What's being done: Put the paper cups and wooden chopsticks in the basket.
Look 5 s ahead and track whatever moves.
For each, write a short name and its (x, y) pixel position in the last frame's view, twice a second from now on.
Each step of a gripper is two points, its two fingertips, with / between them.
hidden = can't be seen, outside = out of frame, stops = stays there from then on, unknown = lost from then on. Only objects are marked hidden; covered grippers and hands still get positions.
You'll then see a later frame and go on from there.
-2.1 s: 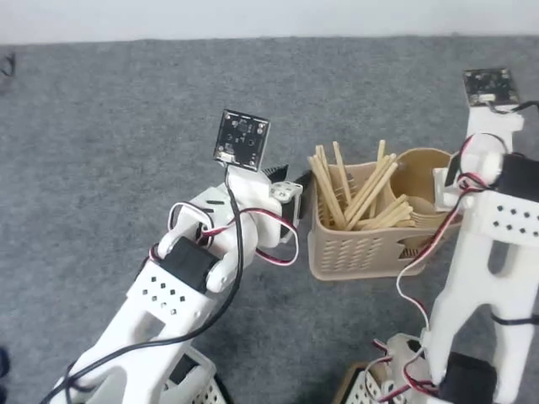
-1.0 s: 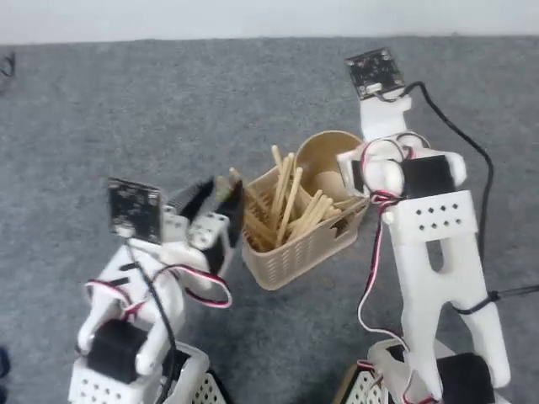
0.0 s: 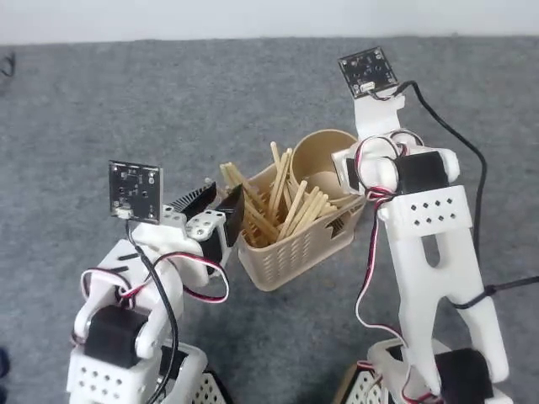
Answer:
beige plastic basket: (302, 218) (300, 216) (299, 211) (300, 202) (300, 198) (299, 186) (299, 180) (300, 168) stops
stack of brown paper cups: (326, 173) (324, 173) (324, 168) (332, 162) (334, 158) (335, 148) (336, 142) (336, 132) (337, 130) (333, 134) (331, 131)
bunch of wooden chopsticks: (277, 211) (275, 208) (270, 199) (275, 188) (275, 183) (275, 171) (274, 163) (274, 148) (275, 146) (271, 152) (270, 148)
left gripper: (216, 183)/(242, 184) (223, 186)/(247, 190) (221, 177)/(229, 175) (215, 155)/(232, 158) (196, 151)/(237, 156) (180, 155)/(233, 158) (124, 176)/(180, 166) (108, 215)/(153, 195) (119, 217)/(165, 200) (134, 214)/(181, 203) (138, 215)/(184, 204)
right gripper: (352, 173)/(364, 169) (350, 173)/(362, 168) (351, 168)/(363, 165) (360, 162)/(372, 160) (362, 158)/(374, 156) (364, 148)/(376, 147) (364, 144)/(376, 144) (365, 136)/(376, 139) (365, 135)/(379, 137) (361, 119)/(387, 117) (363, 72)/(407, 70)

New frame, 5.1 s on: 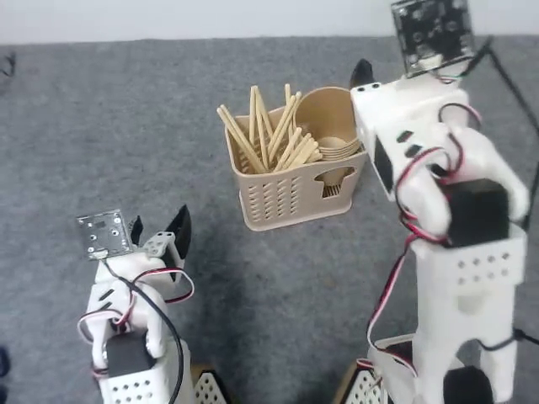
left gripper: (139, 215)/(185, 205) (149, 227)/(194, 219) (164, 249)/(206, 244) (166, 251)/(207, 247) (166, 251)/(207, 247) (168, 254)/(208, 251) (171, 264)/(202, 264) (165, 270)/(179, 271) (158, 267)/(169, 265) (167, 264)/(177, 264) (173, 263)/(183, 263)
right gripper: (363, 60)/(413, 57) (435, 138)/(506, 127) (427, 209)/(480, 199) (426, 206)/(473, 200) (445, 188)/(494, 189) (401, 221)/(442, 233) (363, 248)/(392, 249) (368, 270)/(382, 268) (384, 273)/(395, 275) stops

